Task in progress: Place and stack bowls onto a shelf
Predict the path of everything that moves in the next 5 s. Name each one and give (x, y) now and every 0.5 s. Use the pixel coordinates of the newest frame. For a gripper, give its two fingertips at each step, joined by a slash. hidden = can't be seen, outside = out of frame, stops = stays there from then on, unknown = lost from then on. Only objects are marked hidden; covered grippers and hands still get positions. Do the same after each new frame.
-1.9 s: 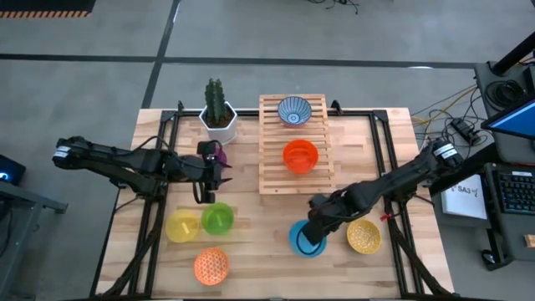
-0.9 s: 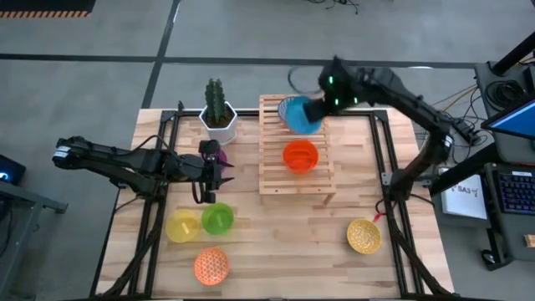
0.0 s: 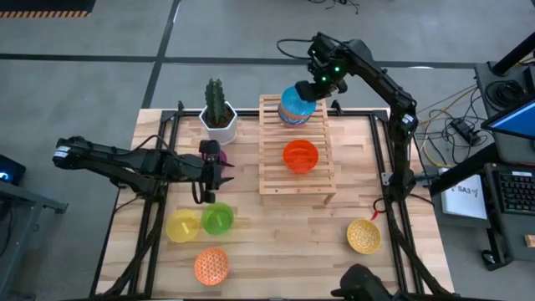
robot's left gripper: (234, 167)/(234, 176) (234, 166)/(234, 176) (234, 166)/(234, 176) (234, 166)/(234, 176) (235, 166)/(235, 176) (245, 156)/(247, 166) (245, 133)/(247, 141) (245, 133)/(247, 140) (249, 131)/(251, 138) (271, 113)/(271, 113) (280, 106)/(280, 106)
robot's right gripper: (309, 101)/(309, 101) (311, 100)/(311, 100) (309, 103)/(309, 103) (308, 104)/(310, 103) (308, 100)/(311, 99) (305, 85)/(305, 84) (306, 94)/(306, 94) (306, 99)/(306, 99) (306, 97)/(306, 97) (307, 99)/(307, 99) (308, 102)/(308, 102)

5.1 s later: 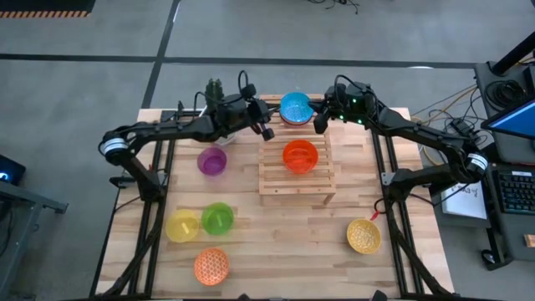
robot's left gripper: (280, 105)/(280, 105) (280, 107)/(280, 107) (280, 108)/(280, 108) (267, 107)/(267, 107) (257, 141)/(257, 141) (257, 143)/(257, 143) (259, 140)/(259, 140) (276, 113)/(276, 113) (280, 107)/(280, 107) stops
robot's right gripper: (308, 102)/(308, 102) (308, 102)/(308, 102) (308, 102)/(308, 102) (317, 102)/(317, 102) (316, 117)/(316, 117) (312, 107)/(312, 107) (315, 100)/(315, 100) (310, 94)/(310, 94) stops

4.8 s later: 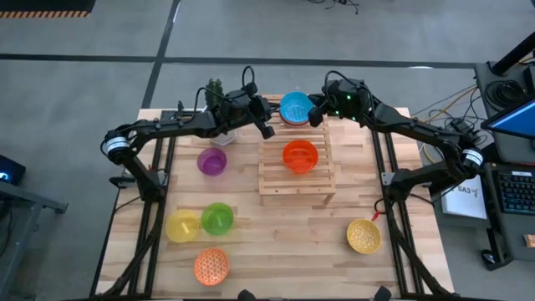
yellow patterned bowl: (364, 236) (364, 236) (364, 236) (364, 236) (364, 236) (364, 236) (363, 235) (362, 234) (341, 234) (315, 221) (299, 155)
robot's left gripper: (280, 105)/(280, 105) (267, 112)/(267, 112) (248, 152)/(248, 152) (241, 165)/(241, 165) (245, 174)/(245, 174) (247, 173)/(247, 173) (247, 172)/(247, 172) (247, 172)/(247, 172) (247, 172)/(247, 172) (248, 172)/(248, 172) (247, 159)/(247, 159)
robot's right gripper: (309, 95)/(309, 95) (315, 101)/(315, 101) (308, 164)/(308, 164) (321, 206)/(321, 206) (347, 241)/(347, 241) (343, 244)/(349, 240) (344, 243)/(348, 240) (347, 240)/(348, 240) (344, 246)/(344, 246) (309, 242)/(309, 242) (302, 174)/(302, 174)

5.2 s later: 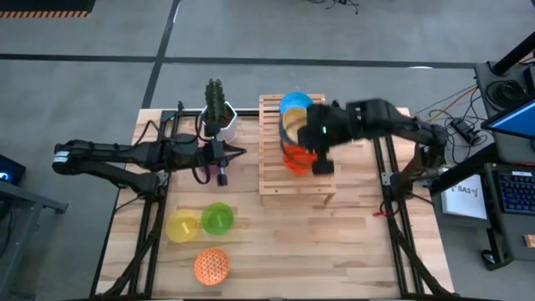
yellow patterned bowl: (298, 126) (299, 100) (298, 103) stops
robot's left gripper: (246, 150)/(246, 150) (245, 139)/(245, 139) (242, 130)/(242, 130) (242, 128)/(242, 128) (242, 129)/(242, 129) (254, 133)/(254, 133) (264, 131)/(264, 131) (265, 130)/(265, 130) (268, 129)/(268, 129) (272, 116)/(272, 116) (287, 109)/(287, 109)
robot's right gripper: (300, 146)/(300, 146) (305, 114)/(305, 114) (304, 119)/(304, 119) (305, 115)/(304, 114) (304, 114)/(304, 113) (302, 113)/(302, 113) (301, 116)/(301, 116) (301, 117)/(301, 115) (303, 116)/(303, 112) (295, 118)/(295, 116) (304, 108)/(304, 108)

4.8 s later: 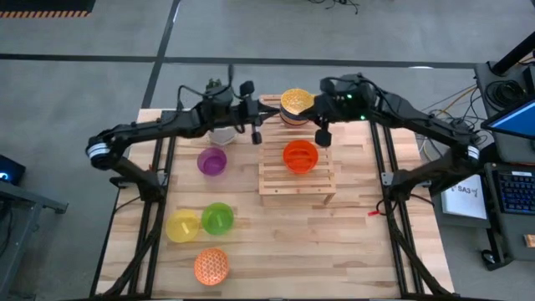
robot's left gripper: (280, 110)/(280, 110) (289, 110)/(289, 110) (287, 105)/(287, 105) (280, 99)/(280, 99) (279, 105)/(279, 105) (283, 111)/(283, 111) stops
robot's right gripper: (299, 114)/(299, 114) (307, 107)/(307, 107) (312, 95)/(312, 95) (312, 97)/(312, 97) (312, 96)/(312, 96) (312, 96)/(312, 96) (312, 96)/(312, 96) (316, 86)/(316, 86) (311, 90)/(311, 90) stops

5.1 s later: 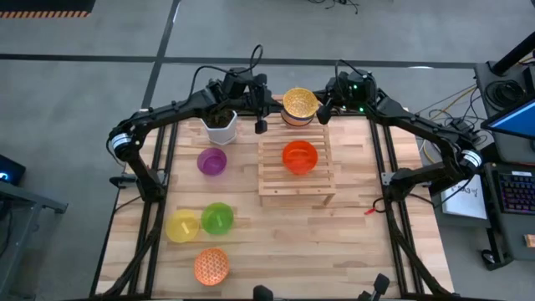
red plastic bowl: (300, 157) (300, 157) (300, 157) (300, 157) (299, 158) (293, 162) stops
slatted wooden shelf: (295, 147) (295, 147) (295, 147) (295, 147) (294, 148) (289, 152) stops
robot's left gripper: (284, 108)/(284, 108) (284, 110)/(284, 110) (287, 109)/(287, 109) (288, 106)/(288, 106) (284, 106)/(284, 106) (278, 112)/(278, 112) (272, 107)/(272, 107) (273, 120)/(273, 120) (272, 122)/(272, 122) (275, 120)/(275, 120) (277, 122)/(277, 122)
robot's right gripper: (312, 93)/(312, 93) (312, 93)/(312, 93) (312, 94)/(312, 94) (313, 94)/(313, 94) (316, 91)/(316, 91) (311, 100)/(311, 100) (313, 96)/(313, 96) (310, 110)/(310, 110) (316, 101)/(317, 99) (310, 105)/(314, 100) (307, 107)/(310, 104)

